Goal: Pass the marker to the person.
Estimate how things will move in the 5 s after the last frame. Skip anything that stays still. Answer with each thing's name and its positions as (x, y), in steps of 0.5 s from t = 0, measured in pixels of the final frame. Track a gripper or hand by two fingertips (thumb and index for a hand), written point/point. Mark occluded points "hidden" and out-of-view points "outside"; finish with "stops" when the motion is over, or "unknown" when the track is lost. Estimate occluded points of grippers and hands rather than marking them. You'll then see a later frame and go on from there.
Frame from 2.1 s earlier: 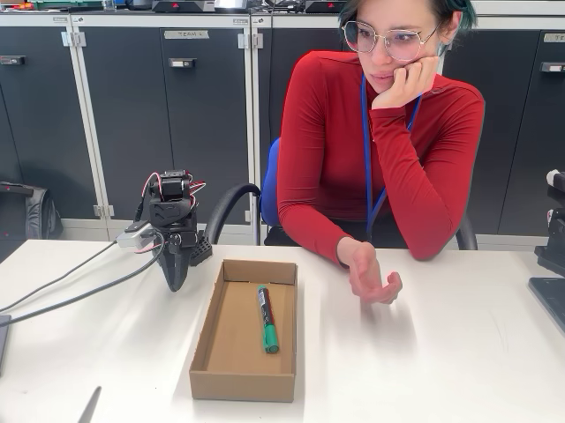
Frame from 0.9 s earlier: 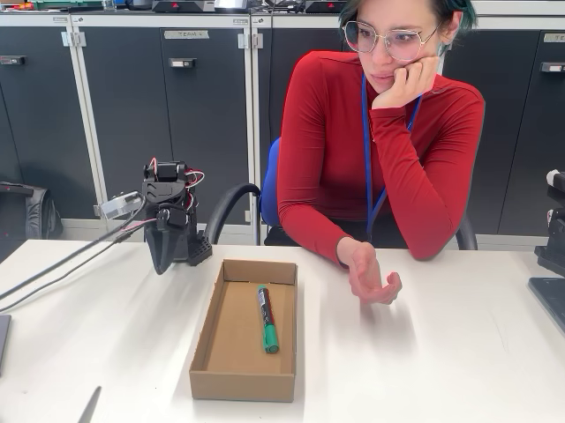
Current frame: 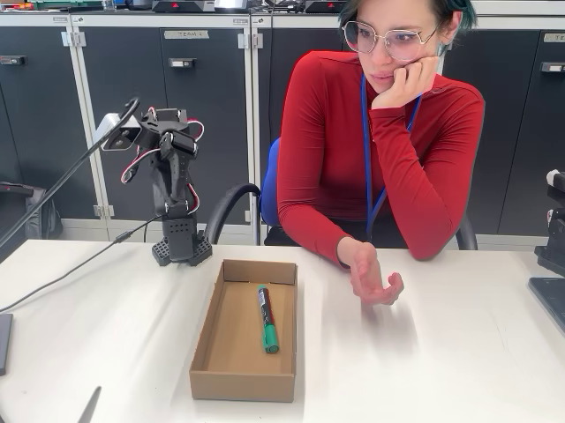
green marker: (267, 319) (267, 319) (267, 319) (267, 319) (267, 319) (267, 319) (267, 319) (266, 319) (261, 321) (256, 322) (256, 289)
hand on the left: (365, 263)/(395, 274) (365, 263)/(395, 274) (365, 263)/(395, 274) (365, 263)/(396, 274) (365, 263)/(396, 274) (365, 263)/(396, 274) (365, 263)/(396, 274) (365, 263)/(396, 274) (365, 263)/(396, 274) (365, 263)/(395, 274) (331, 270)/(379, 279)
gripper: (181, 211)/(182, 211) (254, 210)/(254, 210) (264, 264)/(264, 264) (250, 282)/(251, 282) (248, 292)/(248, 292) (270, 298)/(270, 298) (274, 304)/(288, 299) (270, 314)/(285, 310) (259, 335)/(276, 333) (260, 337)/(268, 335) (266, 312)/(274, 310)

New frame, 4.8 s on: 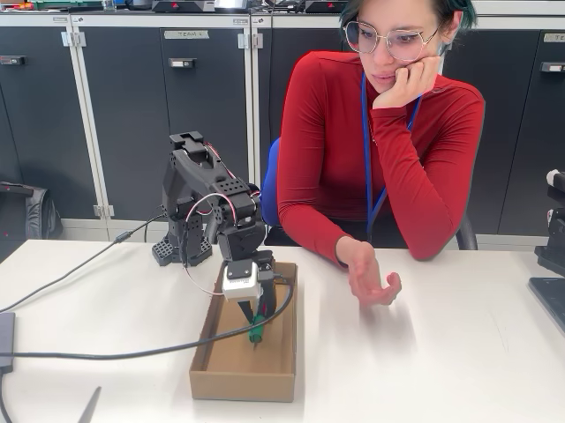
green marker: (260, 311) (251, 256) (252, 220) (281, 203) (309, 186) (332, 173) (368, 227) (373, 263) (374, 253) (376, 243) (370, 245)
hand on the left: (361, 264)/(394, 274) (285, 278)/(356, 286) (280, 271)/(350, 276) (280, 248)/(350, 256) (279, 224)/(350, 236) (283, 204)/(353, 216) (325, 219)/(370, 228) (395, 265)/(418, 279) (401, 255)/(417, 263) (407, 245)/(415, 246) (387, 237)/(393, 242)
hand on the right: (433, 67)/(425, 80) (433, 67)/(424, 80) (430, 67)/(421, 80) (431, 65)/(423, 79) (432, 64)/(424, 77) (437, 63)/(429, 76) (442, 63)/(435, 76) (455, 62)/(449, 74) (435, 52)/(423, 63) (415, 42)/(398, 52) (410, 111)/(403, 122)
gripper: (265, 330)/(272, 329) (259, 275)/(266, 274) (258, 234)/(266, 231) (303, 211)/(309, 205) (337, 179)/(341, 174) (344, 172)/(347, 166) (343, 177)/(352, 163) (343, 175)/(352, 161) (344, 176)/(353, 161) (338, 183)/(348, 169) (336, 182)/(346, 168)

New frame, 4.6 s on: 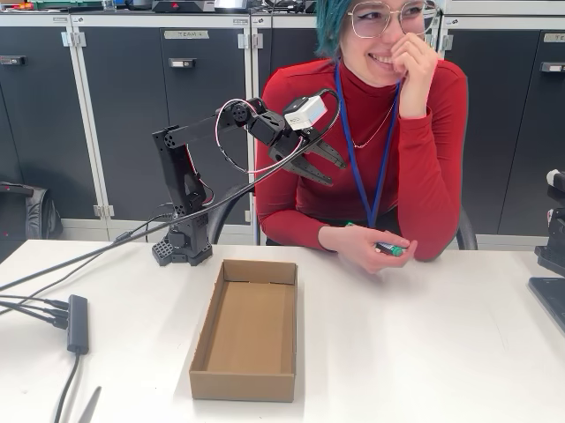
green marker: (376, 241) (369, 246) (361, 250) (301, 280) (266, 317) (263, 325) stops
hand on the left: (409, 243)/(415, 242) (382, 236)/(388, 242) (355, 229)/(361, 241) (297, 249)/(295, 267) (277, 287)/(265, 303) (314, 253)/(309, 268) (349, 220)/(357, 231) (370, 209)/(383, 216) (399, 204)/(405, 210) (393, 219)/(387, 234) (359, 240)/(361, 247)
hand on the right: (411, 41)/(393, 50) (410, 129)/(406, 141) (408, 218)/(419, 231) (403, 254)/(415, 266) (402, 255)/(407, 266) (402, 253)/(404, 263) (399, 252)/(401, 264) (405, 258)/(411, 266) (422, 230)/(419, 241) (397, 230)/(390, 241) (451, 255)/(460, 260)

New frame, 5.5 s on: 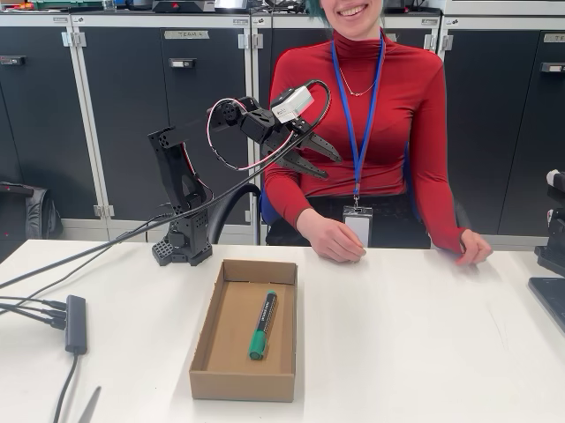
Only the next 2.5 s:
hand on the left: (360, 244)/(365, 253) (372, 231)/(379, 246) (383, 218)/(394, 239) (390, 211)/(395, 230) stops
hand on the right: (459, 263)/(473, 262) (423, 243)/(426, 246) (387, 223)/(378, 230) (364, 208)/(352, 221) stops

